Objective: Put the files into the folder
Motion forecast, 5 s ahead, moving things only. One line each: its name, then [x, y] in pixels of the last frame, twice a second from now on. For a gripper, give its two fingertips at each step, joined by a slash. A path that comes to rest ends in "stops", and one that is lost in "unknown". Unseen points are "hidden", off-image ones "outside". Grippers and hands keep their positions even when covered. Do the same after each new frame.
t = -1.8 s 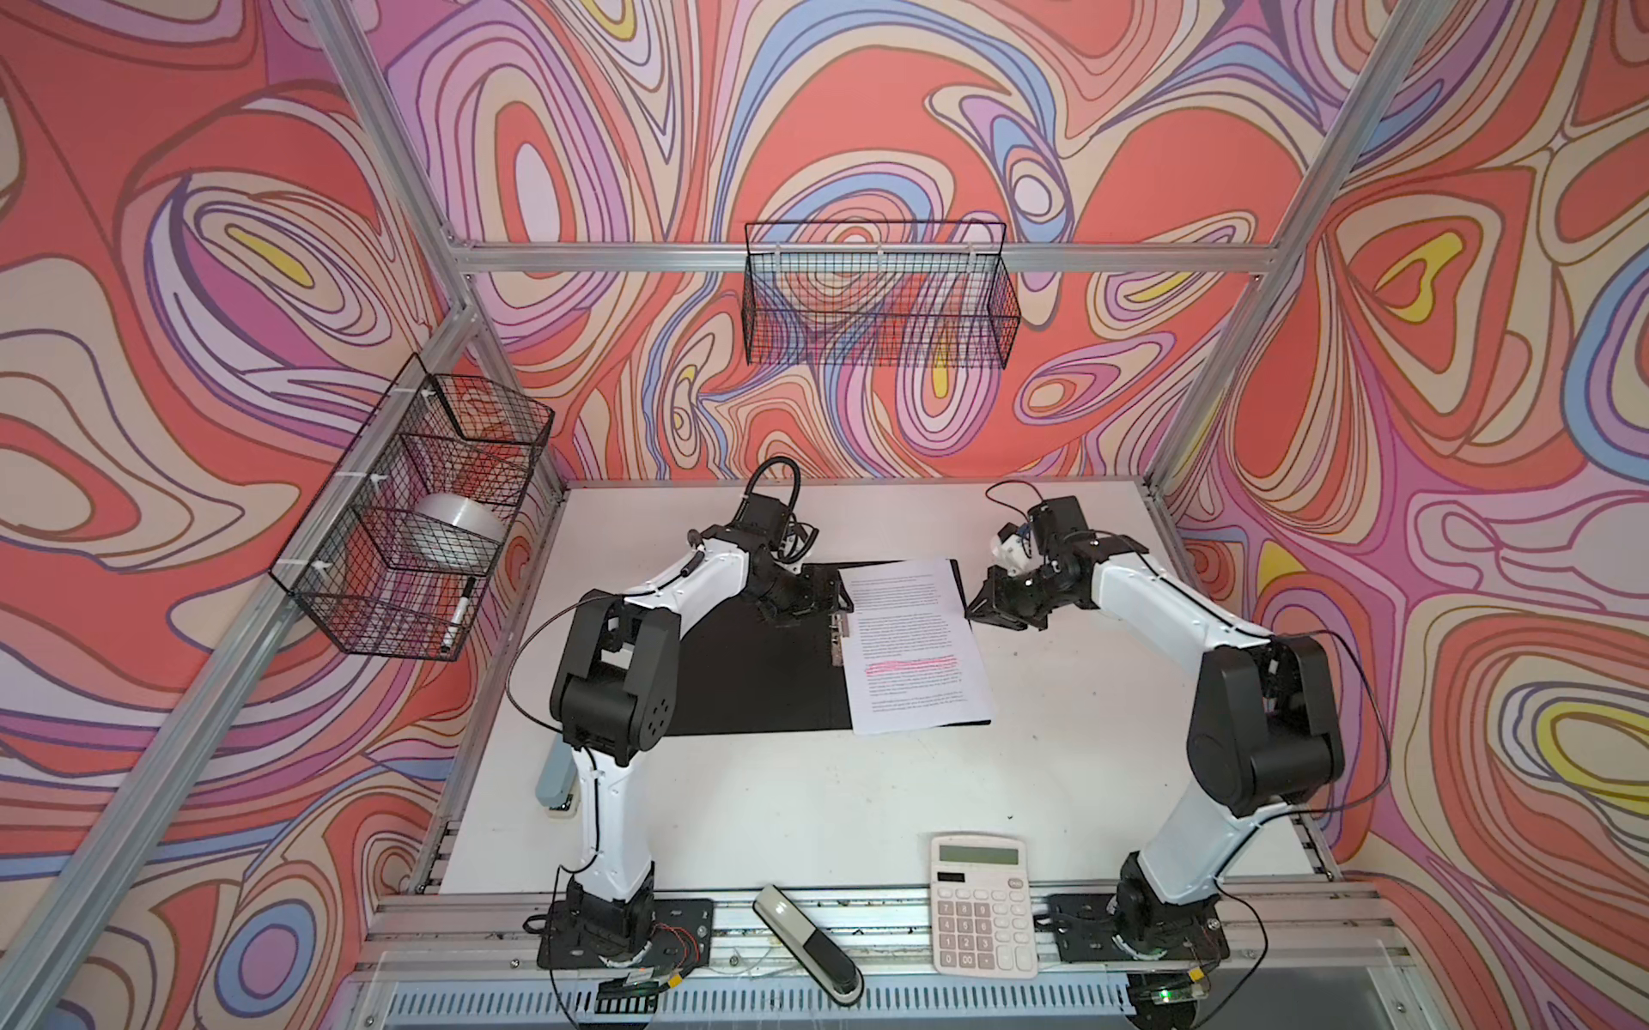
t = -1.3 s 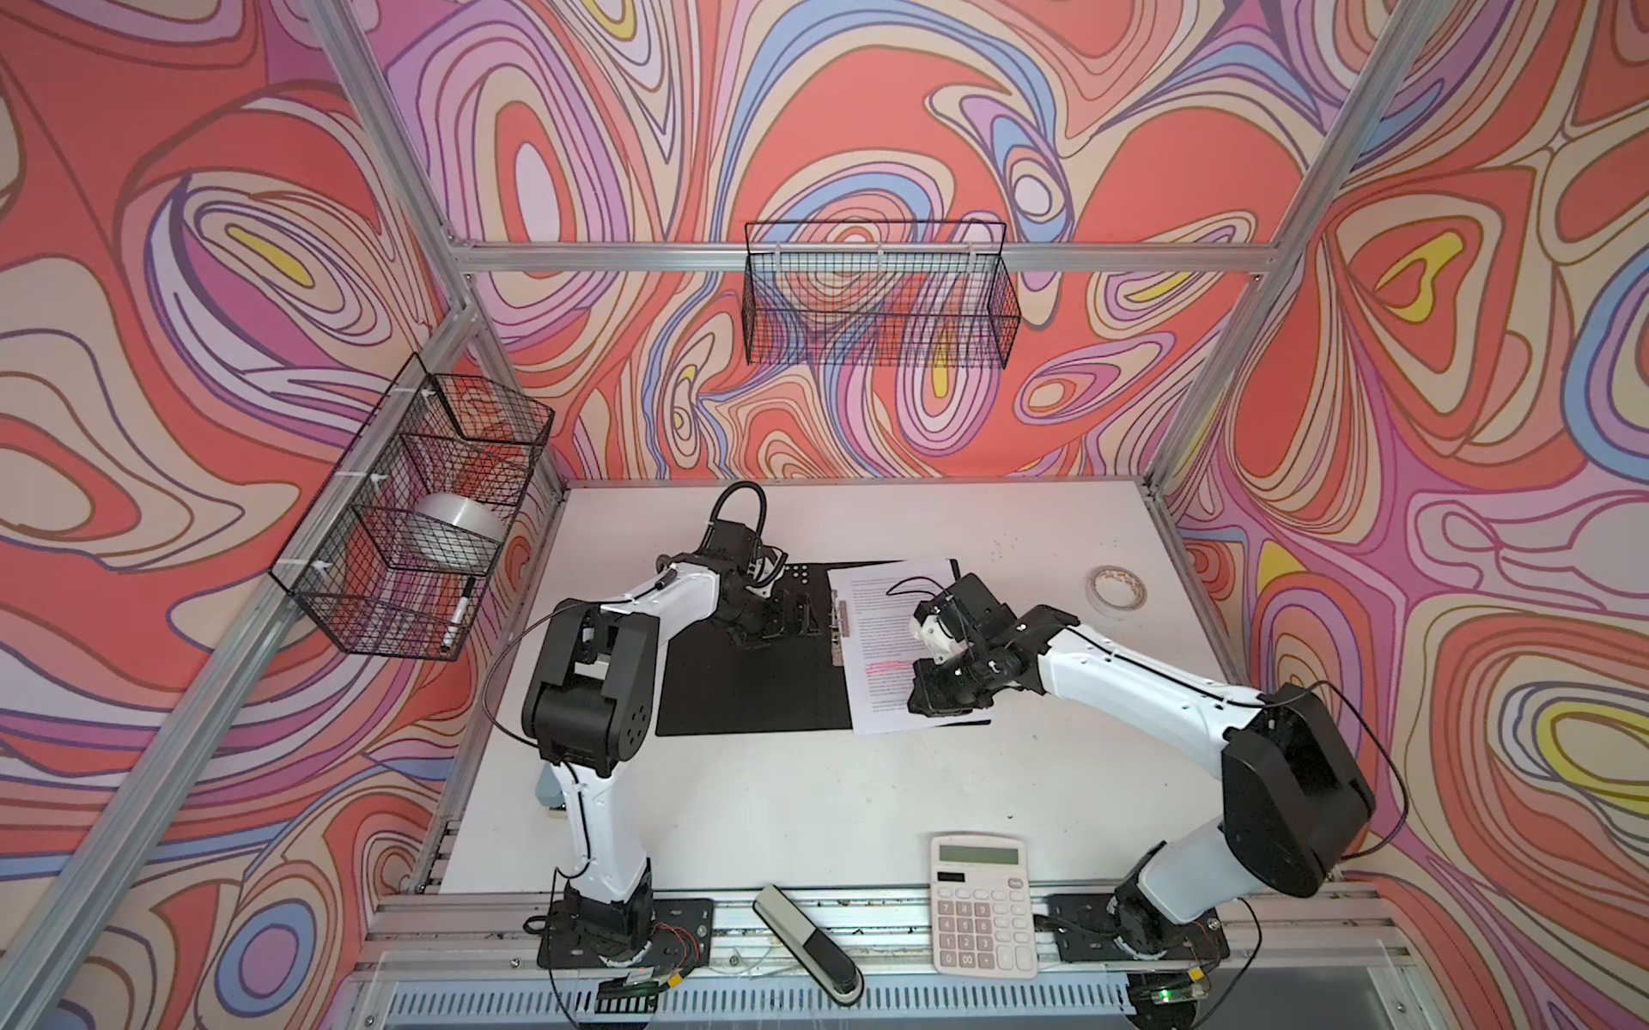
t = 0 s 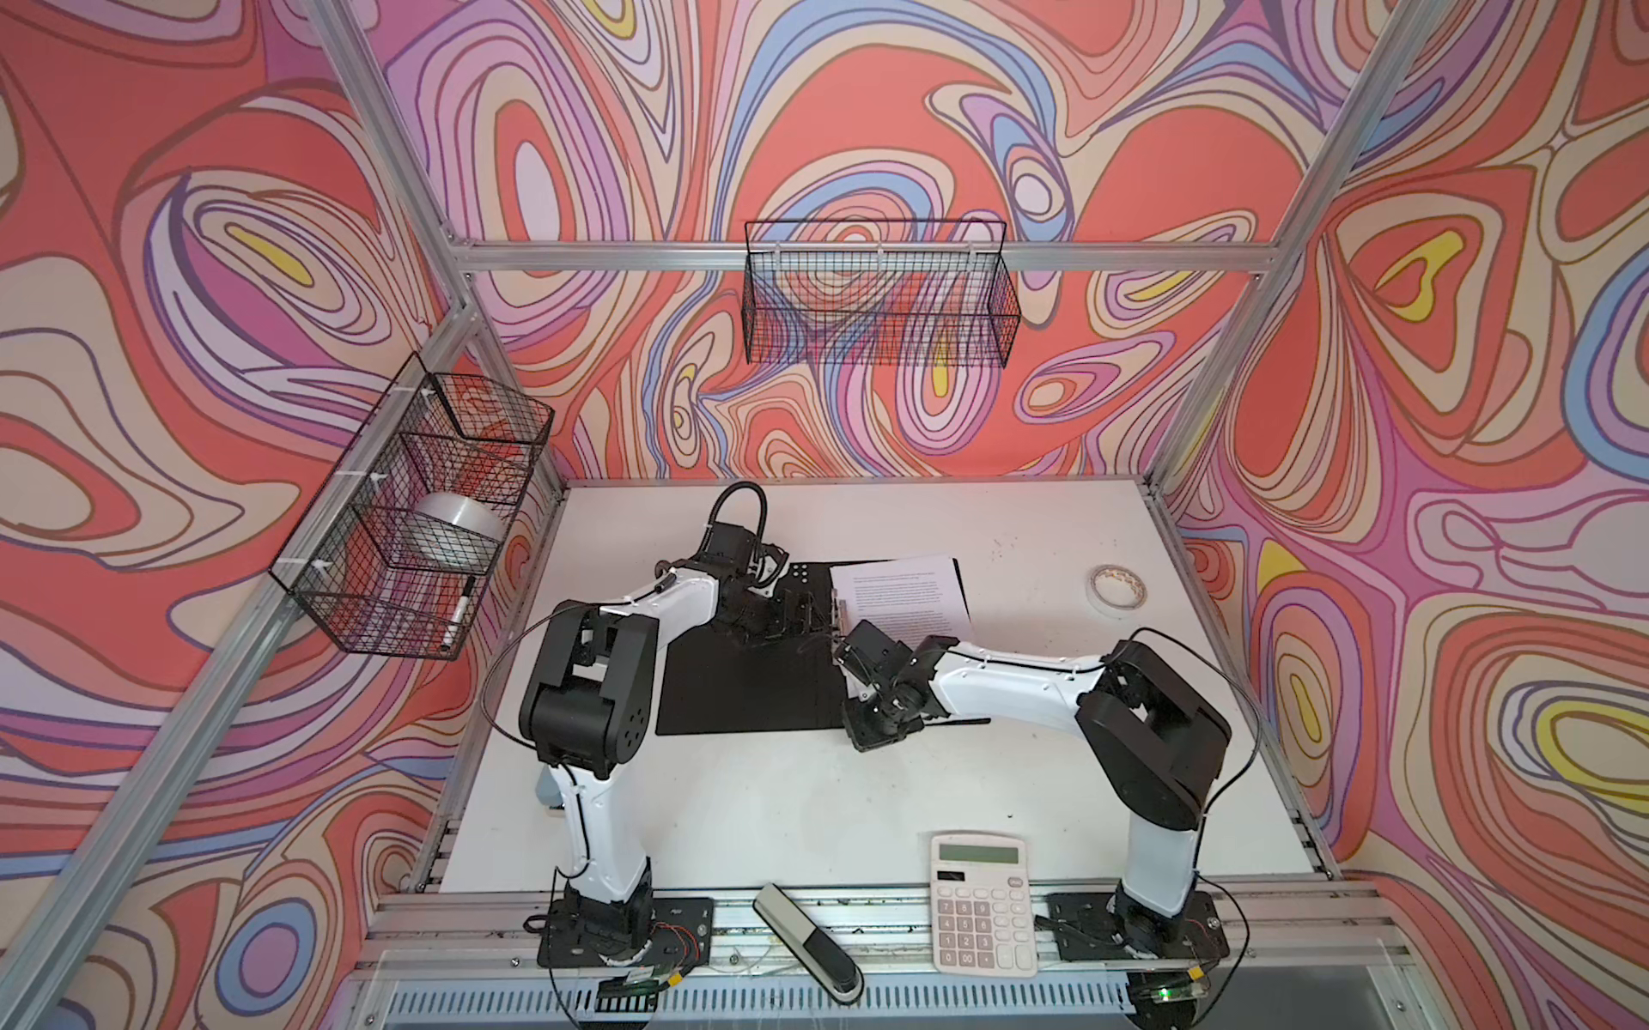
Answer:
left gripper: [812, 633]/[817, 623] [814, 633]/[820, 621] [816, 630]/[825, 619] [818, 627]/[829, 616] [830, 632]/[837, 623] [840, 634]/[847, 627] [846, 630]/[853, 623] [850, 628]/[856, 621] [862, 663]/[867, 655] [881, 690]/[886, 682] [885, 694]/[890, 686]
right gripper: [856, 744]/[866, 752] [852, 740]/[862, 748] [860, 711]/[870, 719] [928, 659]/[936, 666] [975, 648]/[984, 656] [973, 655]/[988, 667] [966, 657]/[984, 671] stops

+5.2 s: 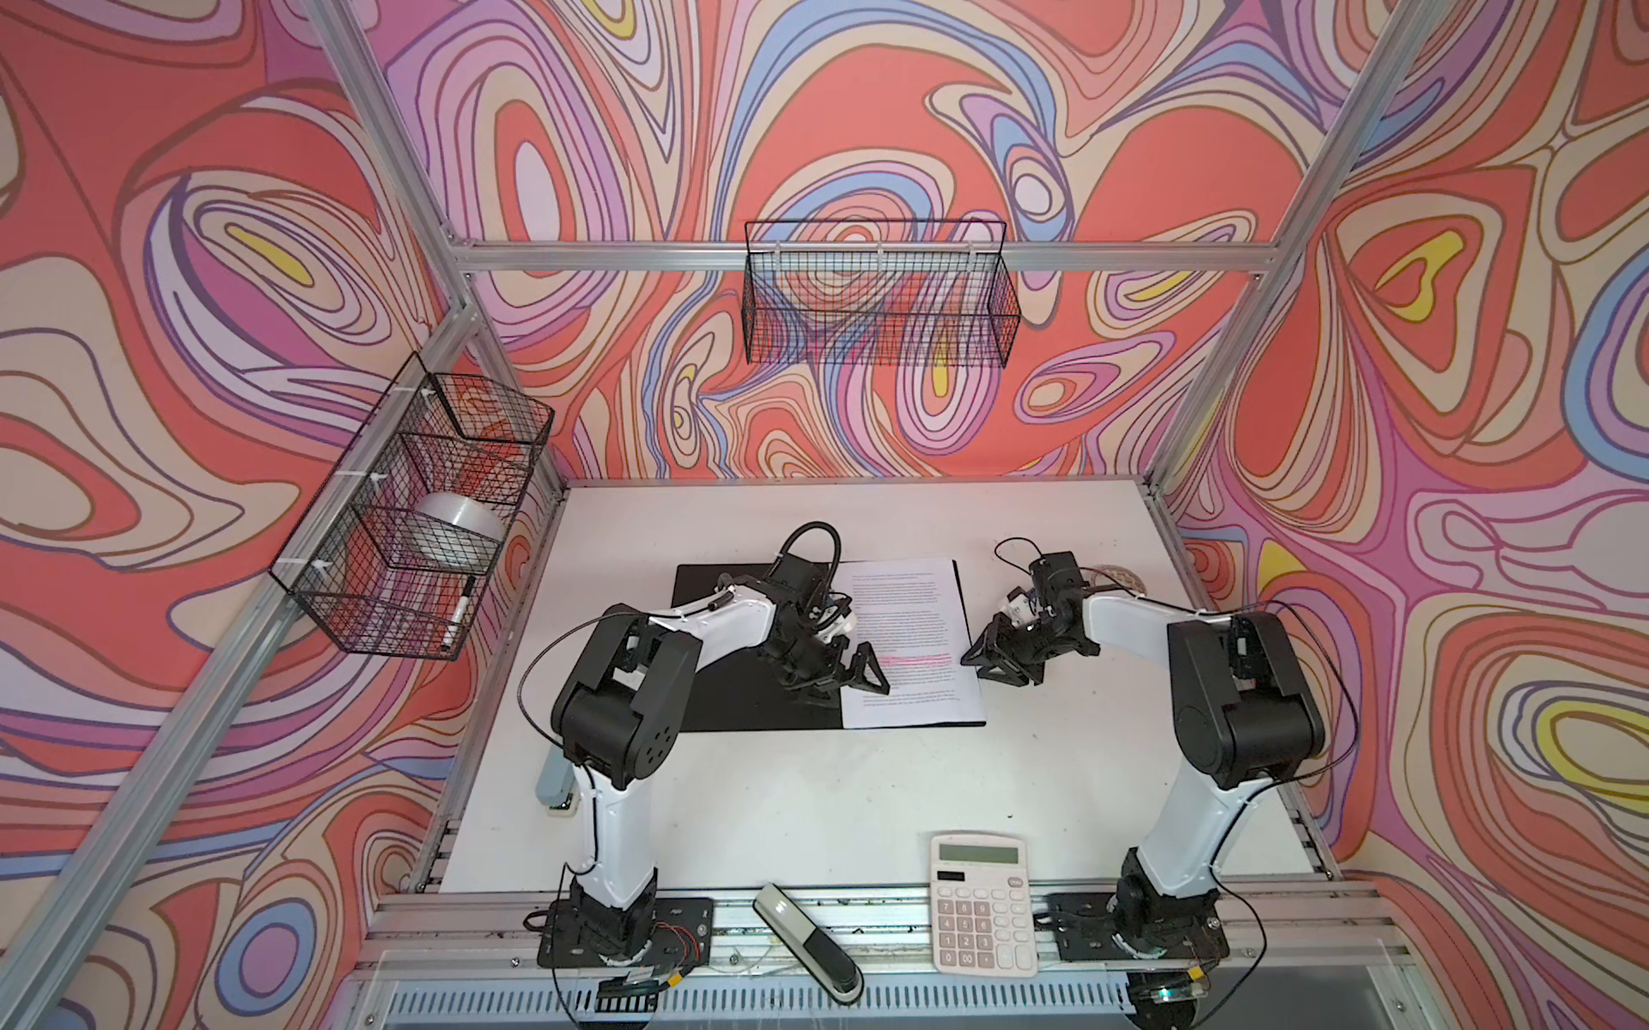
left gripper: [886, 695]/[891, 688] [858, 685]/[863, 677] [832, 633]/[837, 626] [820, 620]/[825, 613] [822, 615]/[827, 608] [822, 615]/[827, 608] [819, 611]/[824, 604] [813, 604]/[818, 596] [781, 586]/[786, 576] stops
right gripper: [959, 662]/[977, 675] [964, 651]/[982, 667] [951, 574]/[966, 585] [939, 546]/[955, 554] [929, 539]/[945, 547] [926, 546]/[942, 554] [935, 549]/[949, 557] [948, 544]/[961, 554] [889, 682]/[905, 692] [872, 734]/[889, 741] [875, 743]/[890, 748]

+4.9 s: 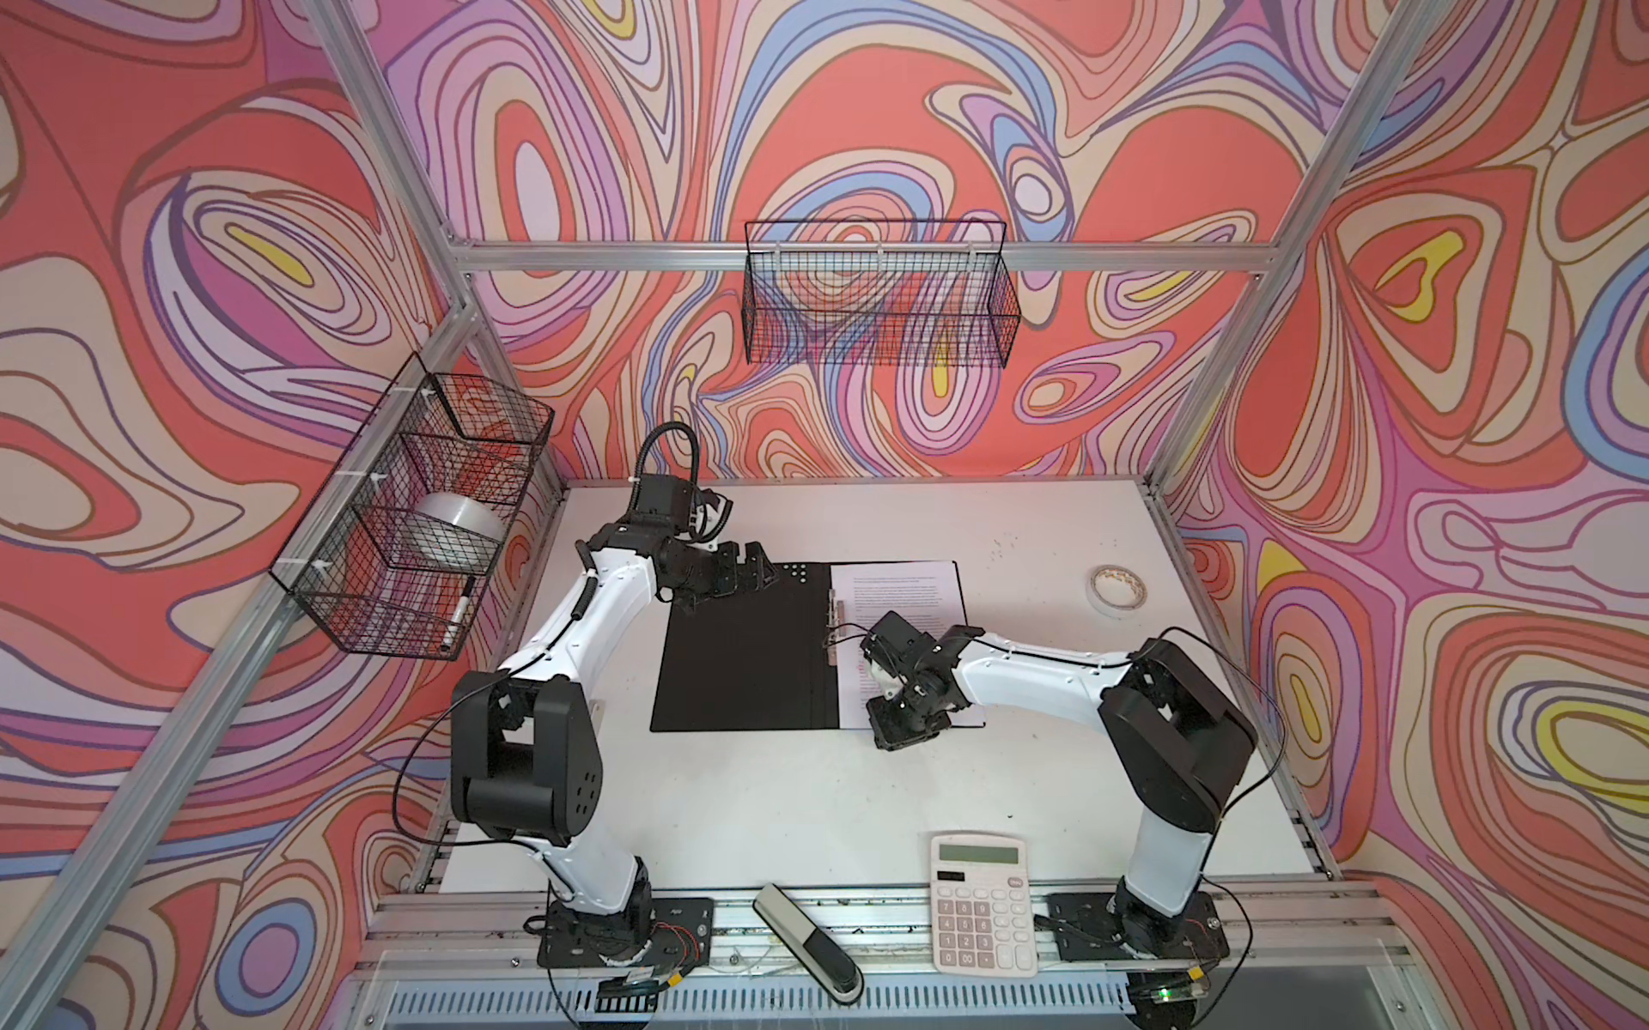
left gripper: [770, 582]/[776, 572] [773, 582]/[778, 572] [808, 574]/[813, 565] [844, 582]/[849, 574] [854, 585]/[859, 577] [859, 583]/[864, 575] [863, 579]/[869, 571] [868, 571]/[873, 564] [871, 570]/[876, 564] [867, 574]/[872, 568] [858, 574]/[863, 566]
right gripper: [876, 744]/[891, 749] [870, 738]/[885, 745] [874, 706]/[890, 715] [923, 669]/[937, 681] [941, 656]/[954, 669] stops

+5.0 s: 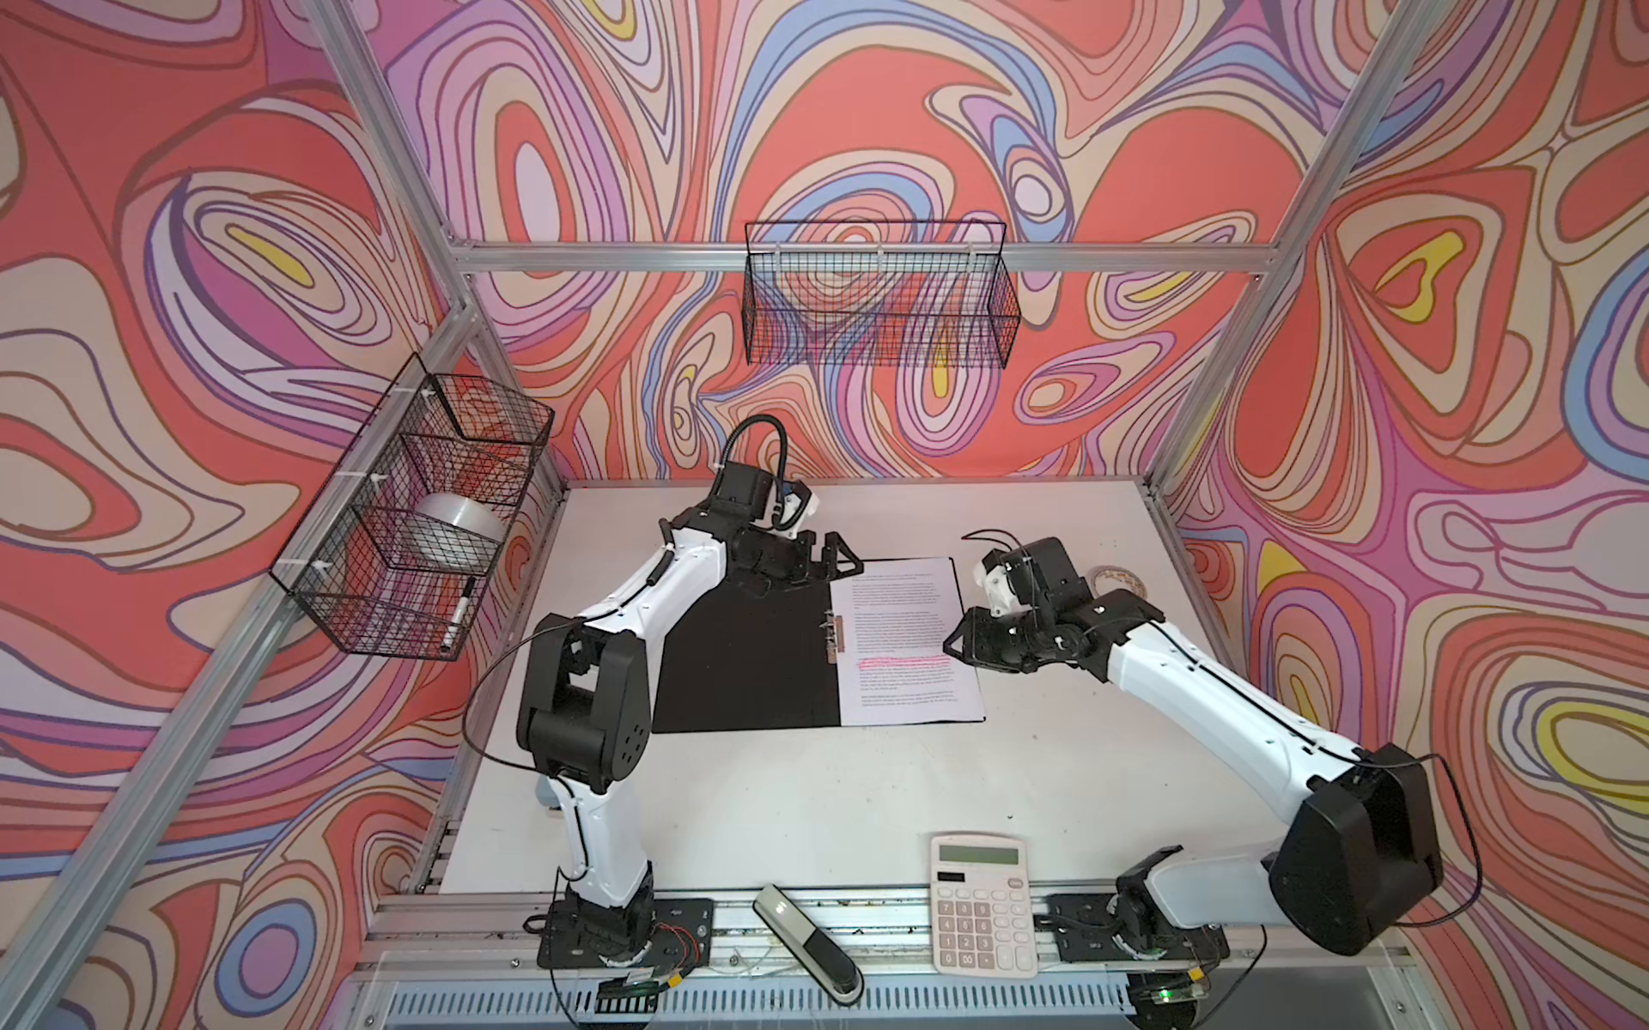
left gripper: [858, 574]/[863, 566] [794, 598]/[799, 588] [770, 631]/[776, 620] [755, 644]/[765, 631] stops
right gripper: [943, 646]/[956, 659] [913, 617]/[927, 627] [876, 615]/[892, 624] [850, 613]/[866, 621] [831, 611]/[844, 616] stops

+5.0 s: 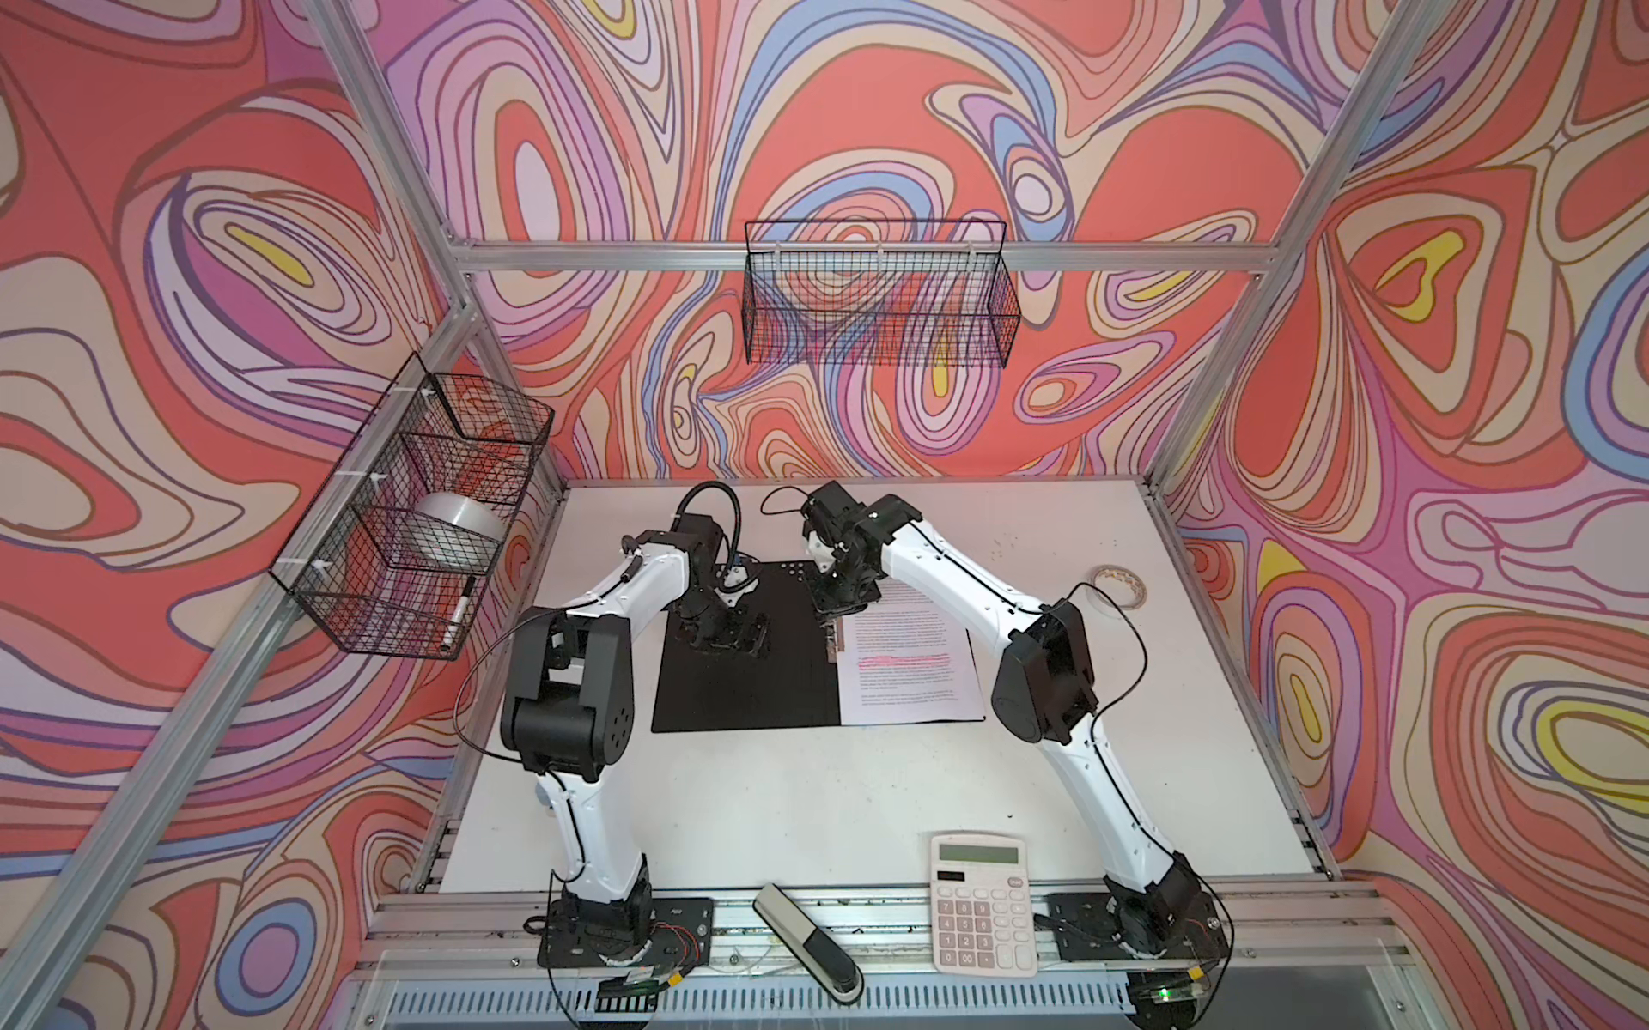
left gripper: [755, 654]/[765, 644] [757, 654]/[767, 644] [758, 654]/[768, 644] [758, 654]/[768, 644] [758, 654]/[768, 644] [758, 656]/[768, 646] [758, 657]/[768, 646] [758, 661]/[768, 651] [758, 666]/[766, 656] [769, 638]/[777, 628] [830, 594]/[835, 586]
right gripper: [822, 615]/[835, 618] [826, 622]/[839, 624] [823, 619]/[836, 622] [822, 618]/[835, 621] [827, 623]/[840, 625] [827, 626]/[840, 628] [827, 633]/[840, 633] [829, 638]/[840, 638] [834, 645]/[846, 645] [835, 587]/[850, 592] [864, 551]/[877, 556]

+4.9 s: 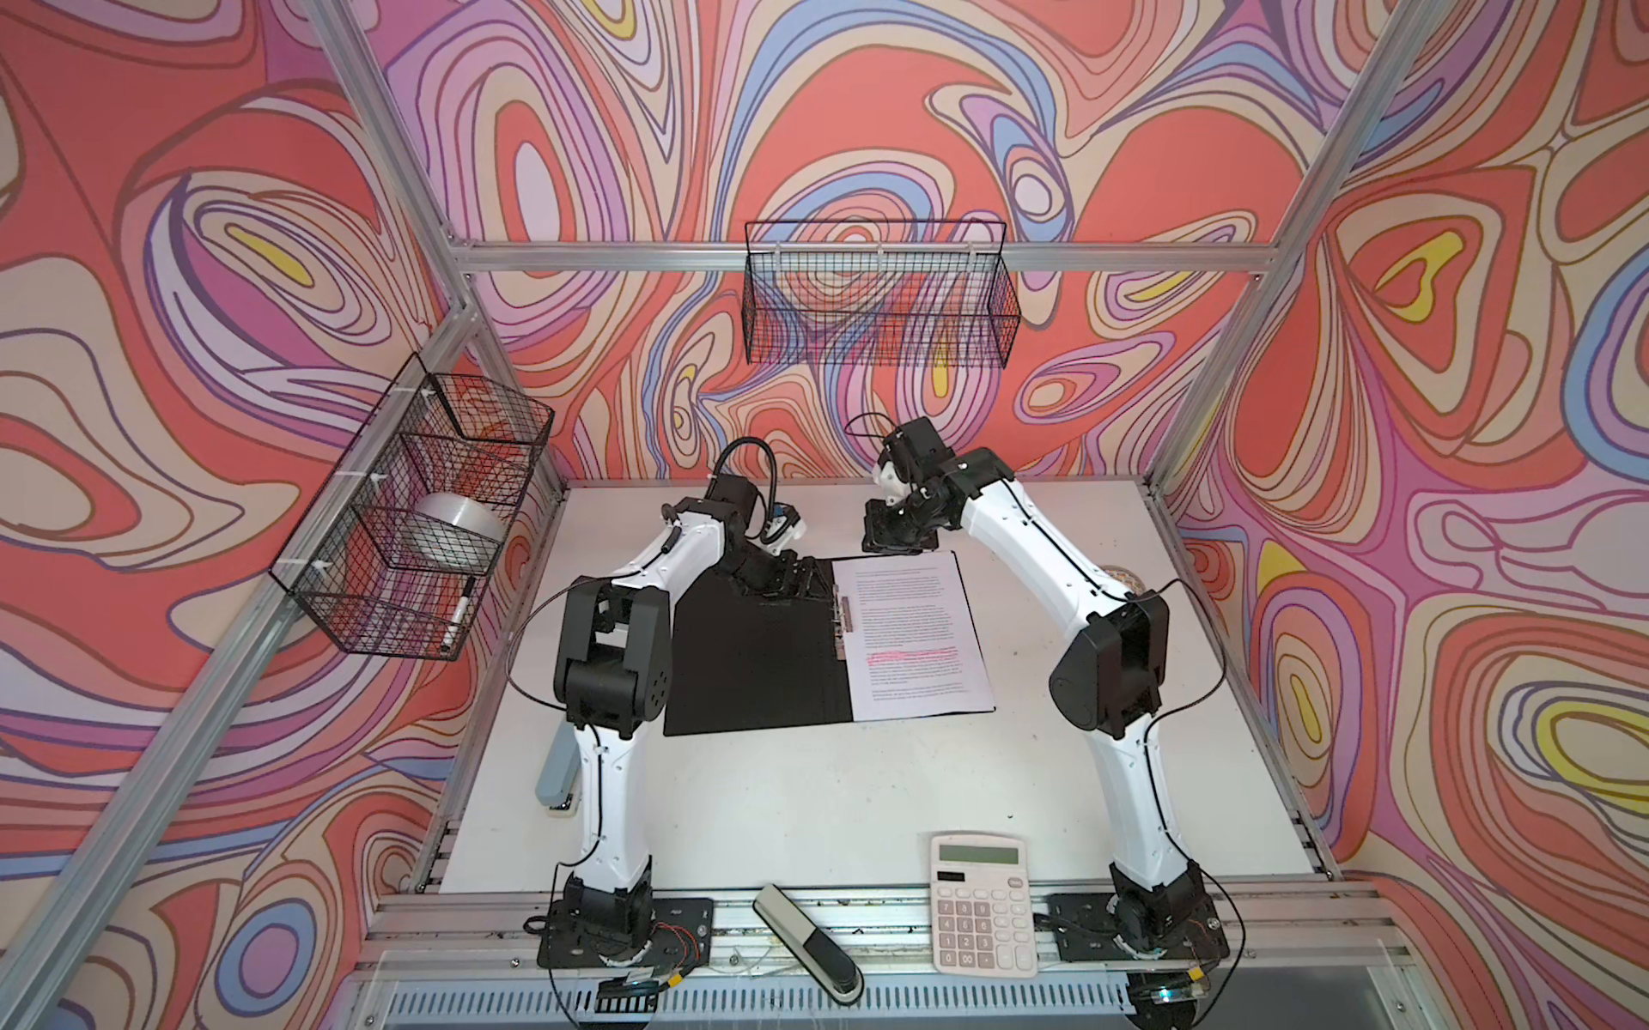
left gripper: [827, 595]/[832, 587] [845, 590]/[850, 582] [863, 579]/[868, 574] [847, 582]/[852, 575] [831, 585]/[836, 576] [814, 587]/[819, 577] [792, 615]/[799, 604] [770, 642]/[778, 632] [747, 669]/[758, 659] stops
right gripper: [863, 548]/[876, 554] [868, 569]/[881, 574] [881, 572]/[894, 577] [877, 567]/[890, 573] [873, 563]/[886, 570] [868, 559]/[881, 566] [855, 578]/[868, 584] [843, 597]/[855, 601] [830, 615]/[842, 618] stops

